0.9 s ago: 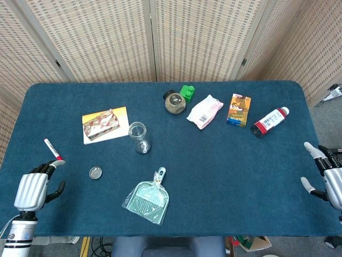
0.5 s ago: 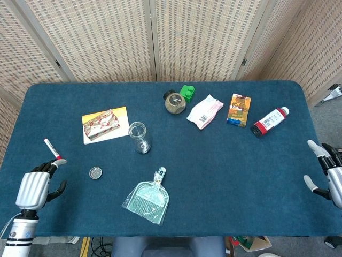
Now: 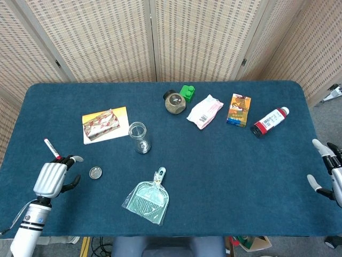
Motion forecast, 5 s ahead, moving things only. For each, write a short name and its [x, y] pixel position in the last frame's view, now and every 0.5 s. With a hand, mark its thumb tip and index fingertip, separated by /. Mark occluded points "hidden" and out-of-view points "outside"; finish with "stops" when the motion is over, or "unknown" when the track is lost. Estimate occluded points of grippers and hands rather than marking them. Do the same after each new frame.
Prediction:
round metal tea strainer: [96, 172] [96, 172] [96, 172] [96, 172] [96, 172] [95, 172] [93, 170] [89, 165] [88, 155] [100, 141] [119, 134]
left robot hand: [79, 176]/[82, 160] [94, 173]/[96, 162] [91, 176]/[92, 167] [94, 176]/[95, 167] [95, 176]/[95, 168] [94, 174]/[94, 168] [92, 172]/[92, 167] [87, 167]/[87, 163] [86, 156]/[85, 151] [98, 141]/[98, 138] [117, 134]/[116, 130]

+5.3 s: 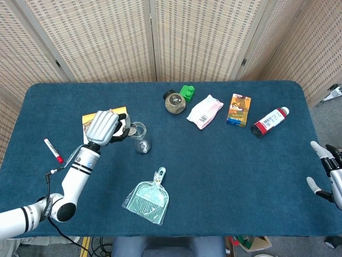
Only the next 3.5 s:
round metal tea strainer: [130, 130] [137, 129] stops
left robot hand: [128, 130]/[128, 125] [134, 129]/[133, 125] [134, 128]/[133, 125] [135, 128]/[135, 124] [134, 128]/[136, 121] [120, 130]/[122, 122] [89, 144]/[90, 133] [69, 160]/[69, 147]
right robot hand: [308, 178]/[312, 142] [310, 179]/[314, 143] [311, 179]/[315, 143] [312, 179]/[316, 143] [313, 179]/[317, 143] [313, 179]/[318, 143] [309, 179]/[312, 144] [303, 179]/[305, 145]

